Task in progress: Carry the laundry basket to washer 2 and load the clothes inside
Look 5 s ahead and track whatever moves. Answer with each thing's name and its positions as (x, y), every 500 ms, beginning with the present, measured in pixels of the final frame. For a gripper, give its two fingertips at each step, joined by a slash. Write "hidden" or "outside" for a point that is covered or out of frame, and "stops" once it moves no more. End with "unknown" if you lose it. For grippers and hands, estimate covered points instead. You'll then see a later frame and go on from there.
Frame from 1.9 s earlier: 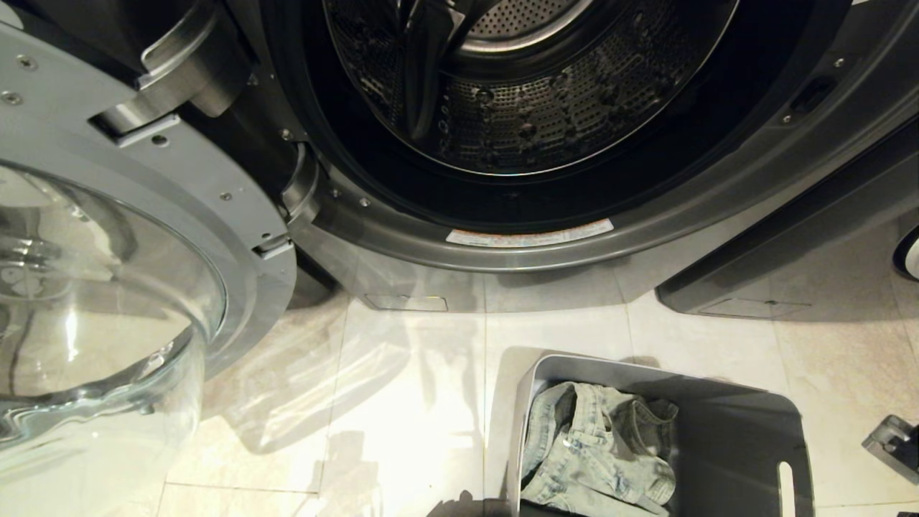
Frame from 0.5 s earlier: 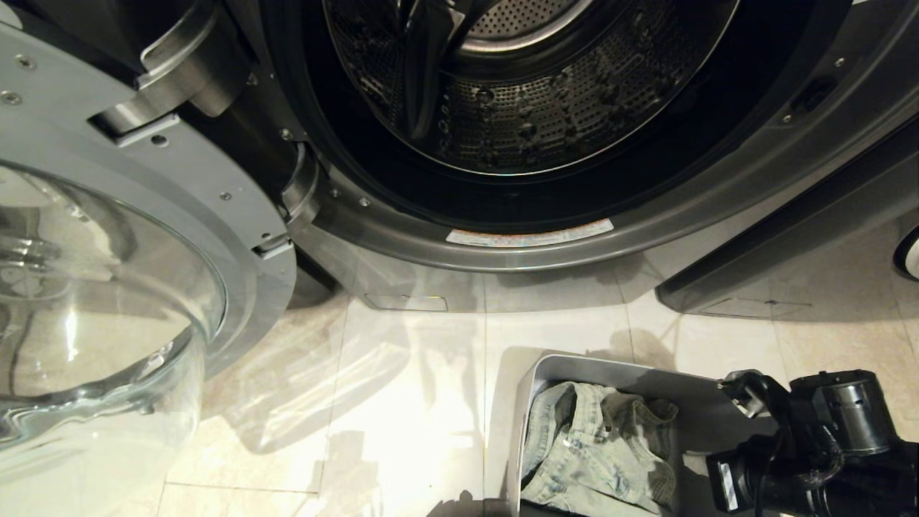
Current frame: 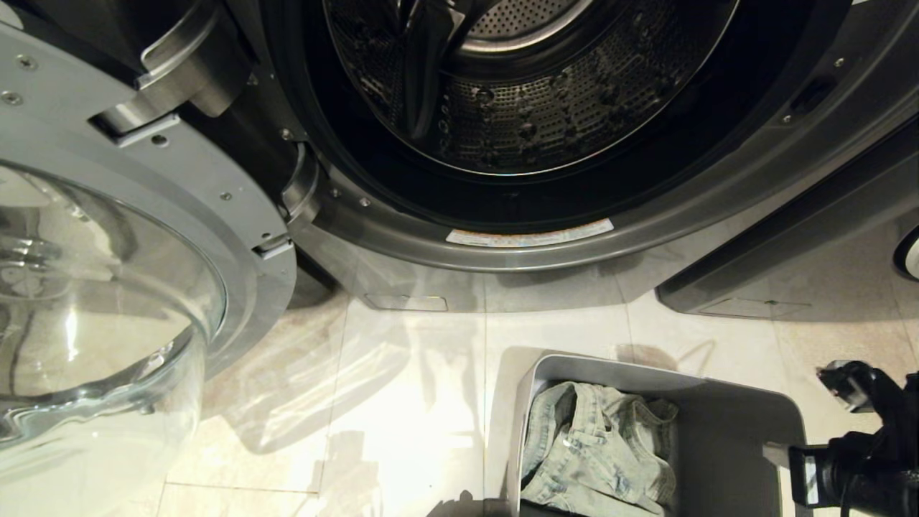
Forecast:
gray plastic laundry basket: (663, 461) (663, 461) (663, 461) (661, 460) (645, 456) (609, 447) (572, 438) (553, 434) stops
faded denim shorts: (600, 452) (600, 452) (600, 452) (598, 451) (586, 447) (562, 439) (537, 431) (524, 427) stops
robot's right gripper: (769, 448)/(772, 448) (880, 480)/(883, 480) outside outside (780, 514)/(783, 515) (728, 474)/(730, 474) (682, 445)/(684, 446) (693, 436)/(695, 437) (704, 451)/(706, 450) (608, 443)/(609, 443) (582, 430)/(584, 430)

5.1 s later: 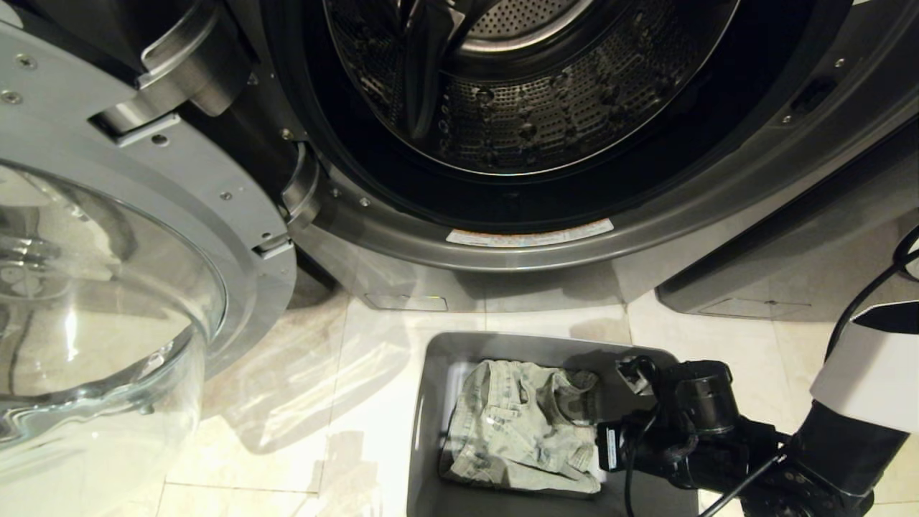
robot's right gripper: (578, 431)/(580, 431) (550, 416)/(552, 416) (528, 409)/(537, 408) (501, 392)/(535, 390) (492, 403)/(537, 397) (488, 400)/(538, 395) (488, 402)/(539, 397) (501, 402)/(527, 399) (516, 405)/(518, 404) (531, 401)/(533, 401) (534, 369)/(536, 370)

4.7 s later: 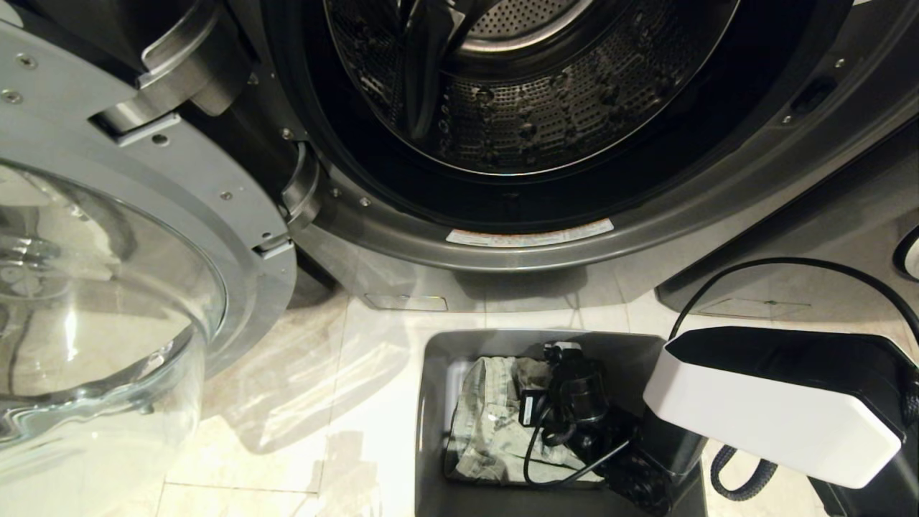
gray plastic laundry basket: (557, 429) (559, 426) (560, 425) (560, 425) (562, 424) (565, 424) (568, 423) (573, 419) stops
faded denim shorts: (526, 421) (528, 416) (528, 415) (528, 415) (528, 412) (529, 407) (530, 401) (533, 396) stops
robot's right gripper: (531, 389)/(533, 389) (535, 367)/(537, 368) (544, 375)/(546, 375) (548, 375)/(550, 375) (553, 380)/(555, 380) (552, 381)/(554, 381) (544, 381)/(546, 380) (524, 366)/(558, 363) (499, 376)/(546, 369) (479, 397)/(532, 387) (480, 376)/(536, 371)

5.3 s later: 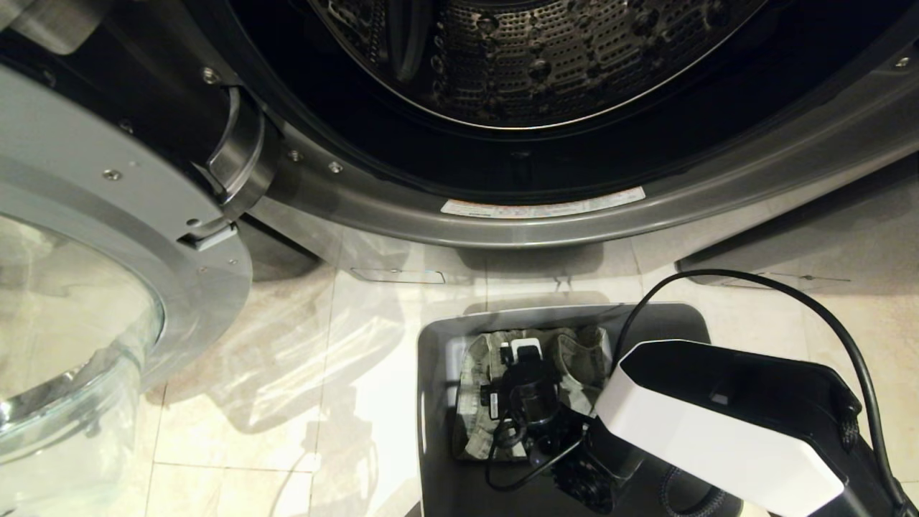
faded denim shorts: (534, 393) (534, 393) (534, 394) (533, 395) (572, 393) (615, 391) (687, 244) (682, 171) (617, 181) (561, 194) (550, 187)
robot's right gripper: (484, 378)/(539, 374) (511, 373)/(528, 372) (517, 368)/(523, 368) (535, 371)/(542, 370) (620, 409)/(629, 408) (677, 358)/(686, 355) (835, 79)/(843, 83) outside outside (502, 2)/(519, 6) outside

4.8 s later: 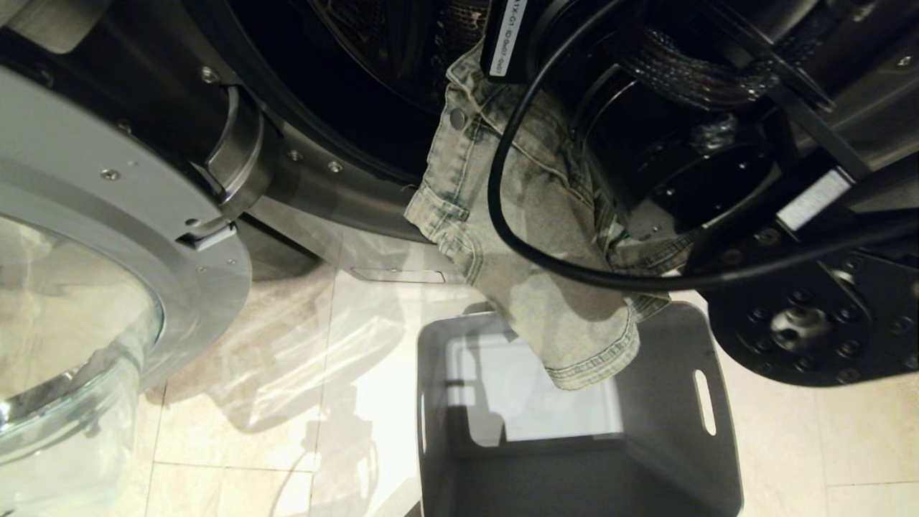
faded denim shorts: (549, 194) (553, 176) (575, 151) (572, 144) (546, 165) (538, 175) stops

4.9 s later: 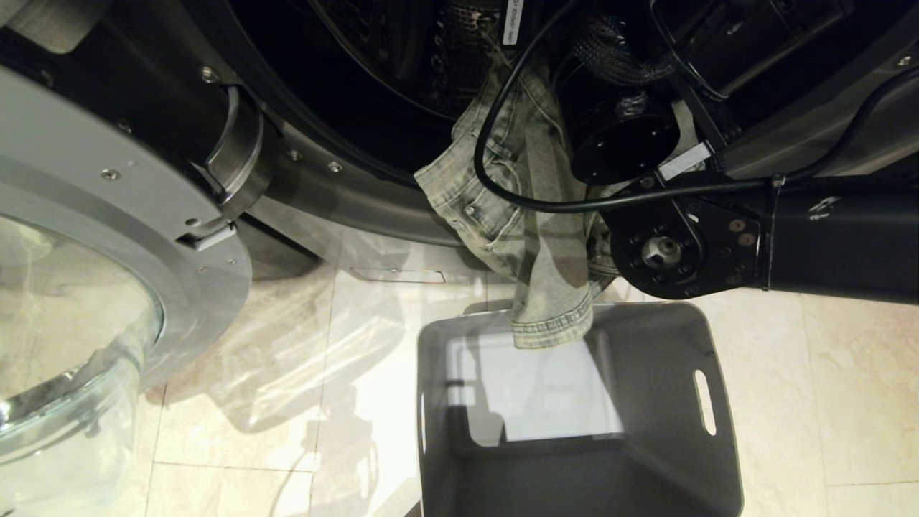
faded denim shorts: (540, 175) (541, 175) (543, 175) (543, 175) (545, 173) (551, 169) (564, 157) (574, 138) (577, 123) (575, 125) (568, 128)

